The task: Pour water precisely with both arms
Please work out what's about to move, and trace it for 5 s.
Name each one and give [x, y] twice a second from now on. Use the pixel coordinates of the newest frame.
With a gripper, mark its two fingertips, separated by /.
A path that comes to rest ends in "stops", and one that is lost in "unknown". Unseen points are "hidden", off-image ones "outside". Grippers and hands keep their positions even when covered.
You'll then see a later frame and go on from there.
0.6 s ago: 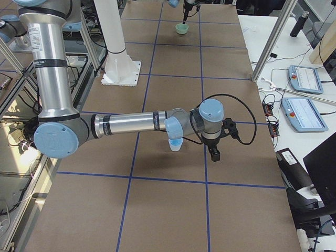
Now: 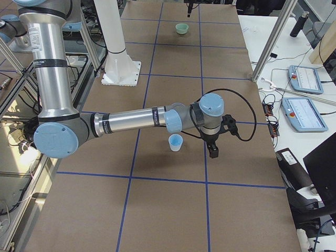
robot's left gripper: [191, 12]/[189, 16] outside/[193, 4] outside outside outside outside outside outside outside stops
robot's right gripper: [205, 140]/[212, 156] [204, 143]/[210, 160] [203, 147]/[208, 163] [202, 147]/[207, 164] [201, 146]/[206, 163] [200, 144]/[204, 161] [202, 142]/[206, 159] [204, 139]/[209, 156] [204, 139]/[208, 155] [204, 137]/[208, 154] [205, 132]/[210, 149]

